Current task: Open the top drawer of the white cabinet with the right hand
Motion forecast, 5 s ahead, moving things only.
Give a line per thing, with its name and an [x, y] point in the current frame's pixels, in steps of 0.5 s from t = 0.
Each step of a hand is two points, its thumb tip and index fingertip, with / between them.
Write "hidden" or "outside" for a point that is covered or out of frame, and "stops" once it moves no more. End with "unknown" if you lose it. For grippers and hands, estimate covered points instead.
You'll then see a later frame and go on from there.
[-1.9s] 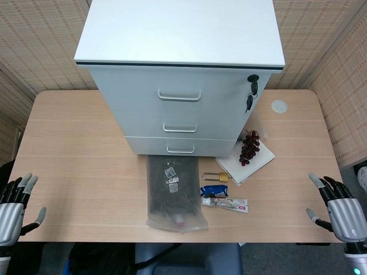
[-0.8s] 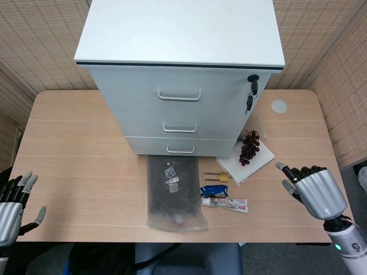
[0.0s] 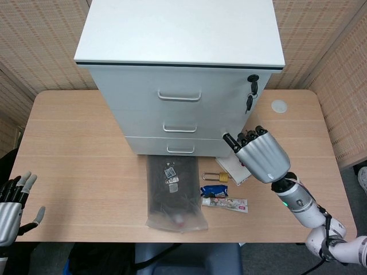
right robot hand: [239, 150]/[224, 131] [223, 136]/[206, 115] [211, 124]/[196, 103] [207, 119]/[192, 97] [204, 115]/[189, 93] [201, 112]/[186, 91] [200, 112]/[186, 91] [200, 113]/[185, 92] [200, 117]/[185, 97] [202, 120]/[186, 100] [202, 125]/[187, 105]

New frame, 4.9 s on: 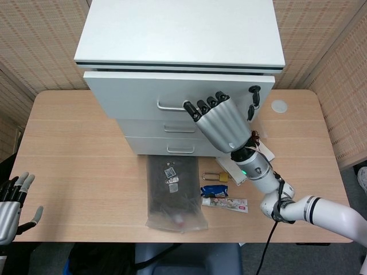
white drawer with handle and keys: [179, 96] [179, 100] [178, 105] [178, 109] [178, 113] [177, 118] [176, 122] stops
right robot hand: [202, 123]/[186, 103] [204, 132]/[188, 112] [205, 143]/[189, 123] [206, 153]/[189, 133] [207, 165]/[189, 147] [206, 175]/[188, 160] [207, 183]/[188, 169] [210, 186]/[186, 168] [212, 190]/[185, 171] [212, 197]/[186, 180] [215, 204]/[191, 188]

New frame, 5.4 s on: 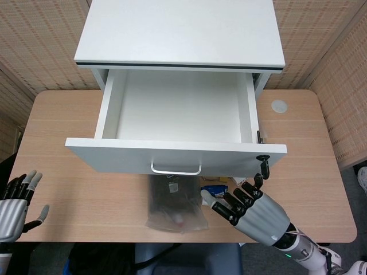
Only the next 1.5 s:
left robot hand: [47, 206]/[40, 174] [49, 206]/[43, 174] [51, 206]/[46, 174] [52, 207]/[47, 176]
right robot hand: [222, 207]/[203, 192] [240, 215]/[227, 197] [266, 209]/[260, 193] [286, 209]/[281, 184]

